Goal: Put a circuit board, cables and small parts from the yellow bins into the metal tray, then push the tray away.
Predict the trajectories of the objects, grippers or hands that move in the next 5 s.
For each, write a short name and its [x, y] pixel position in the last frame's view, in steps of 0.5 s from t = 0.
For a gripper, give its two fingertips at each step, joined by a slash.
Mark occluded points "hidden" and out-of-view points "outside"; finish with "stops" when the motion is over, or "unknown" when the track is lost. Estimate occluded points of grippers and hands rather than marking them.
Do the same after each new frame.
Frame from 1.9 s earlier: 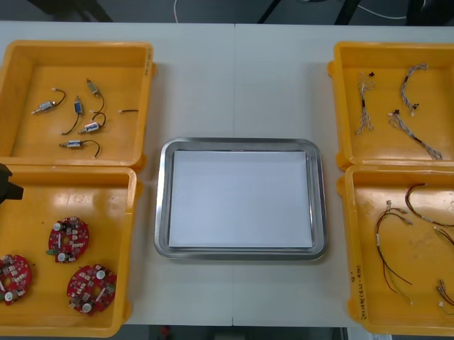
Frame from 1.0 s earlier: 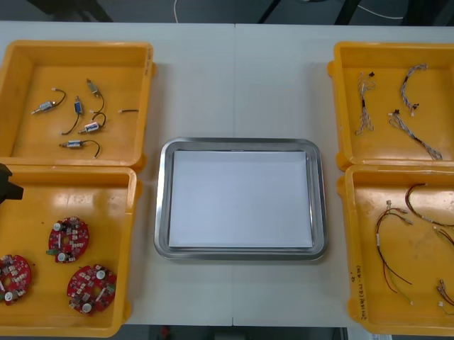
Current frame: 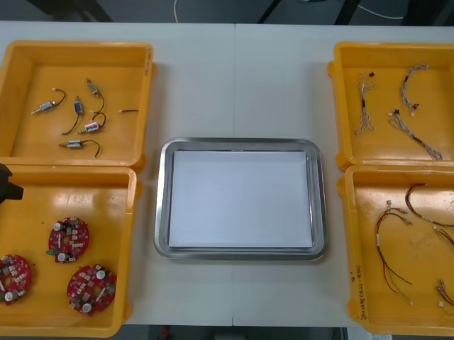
robot's left gripper: [19, 195]/outside [19, 195]/outside [19, 195]/outside [19, 195]/outside [19, 195]/outside [20, 196]/outside [27, 200]/outside [19, 200]/outside [25, 199]/[5, 185] [26, 221]/[14, 199] [31, 233]/[24, 208]

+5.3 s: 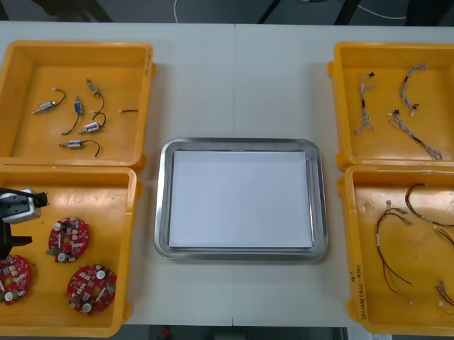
robot's left gripper: [31, 238]/[26, 213] [31, 246]/[30, 220] [31, 257]/[31, 230] [36, 261]/[37, 236] [41, 259]/[43, 234] [45, 259]/[47, 234] [48, 260]/[51, 235] [49, 261]/[51, 236] [50, 263]/[53, 238] [53, 261]/[56, 237] [55, 261]/[58, 237]
robot's right gripper: outside outside outside outside outside outside [453, 281]/outside outside outside outside outside

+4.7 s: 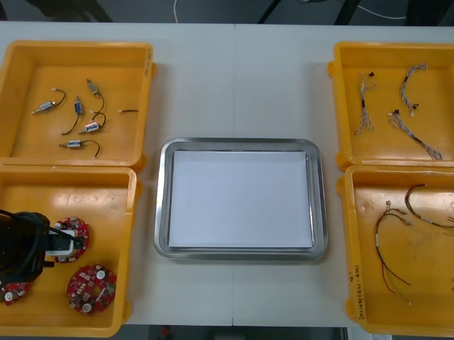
round red circuit board: [68, 239] [68, 239] [68, 238] [69, 239] [57, 223] [58, 217] [60, 221] [92, 205] [136, 200] [170, 198] [188, 203]
red, black and yellow cable: [453, 255] hidden hidden [453, 163] [445, 177] [443, 176] stops
robot's left gripper: [54, 262]/[57, 238] [55, 257]/[58, 241] [56, 249]/[56, 247] [55, 251]/[56, 248] [41, 236]/[41, 234] [40, 230]/[40, 227] [40, 238]/[40, 236] [76, 220]/[75, 217] [125, 216]/[124, 213] [162, 216]/[161, 214] [181, 225]/[179, 223]

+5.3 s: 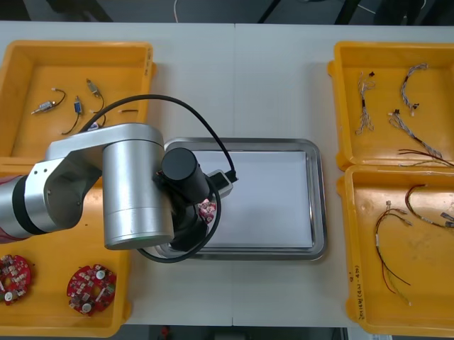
red, black and yellow cable: [441, 176] [441, 176] [441, 176] [441, 176] [437, 178] [416, 181] [370, 186] [325, 192] [301, 200] [284, 209] [270, 215]
robot's left gripper: [189, 225]/[187, 223] [197, 230]/[196, 228] [197, 230]/[195, 228] [205, 243]/[191, 224] [201, 232]/[184, 215] [162, 201]/[141, 187] [122, 162]/[97, 153] [89, 123]/[62, 119] [64, 121]/[37, 119] [52, 134]/[28, 128] [56, 131]/[35, 122]
robot's right gripper: outside outside outside outside outside [452, 183]/[452, 182] [397, 182]/[397, 181] [339, 177]/[339, 177] [298, 190]/[298, 189] [274, 198]/[274, 198] [276, 211]/[276, 209]

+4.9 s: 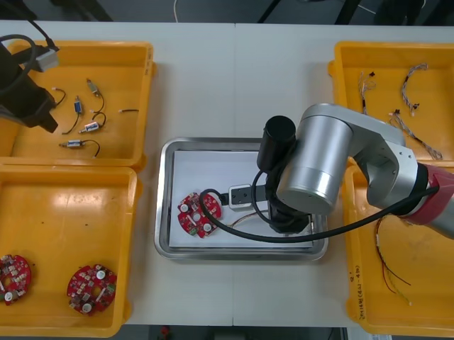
robot's left gripper: [54, 130]/[32, 123] [59, 131]/[45, 117] [65, 136]/[54, 121] [74, 142]/[68, 125] [77, 147]/[72, 130] [80, 148]/[74, 131] [80, 149]/[74, 132] [80, 150]/[75, 134] [78, 141]/[78, 141] [79, 143]/[78, 143] [74, 140]/[74, 140]
robot's right gripper: [278, 210]/[277, 209] [274, 217]/[273, 208] [275, 222]/[274, 200] [276, 228]/[274, 205] [280, 234]/[278, 211] [275, 230]/[274, 206] [279, 216]/[279, 191] [281, 173]/[285, 146] [324, 127]/[335, 103] [368, 81]/[388, 61] [423, 51]/[451, 36]

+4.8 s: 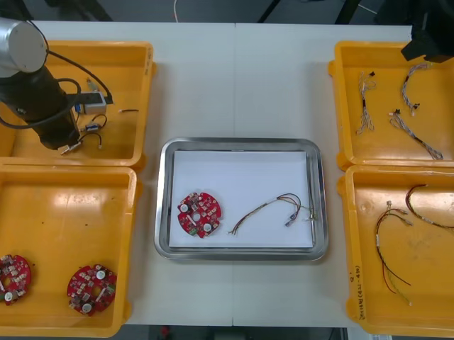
robot's left gripper: [76, 145]/[76, 145] [66, 128]/[66, 128] [52, 120]/[52, 119] [54, 129]/[49, 110] [60, 126]/[54, 107] [66, 140]/[60, 122] [72, 146]/[66, 129] [81, 151]/[72, 135] [83, 152]/[73, 137] [84, 155]/[74, 140] [82, 151]/[79, 146]
robot's right gripper: [403, 57]/[429, 39] outside outside outside outside outside outside outside [447, 135]/outside [438, 133]/outside [441, 139]/outside

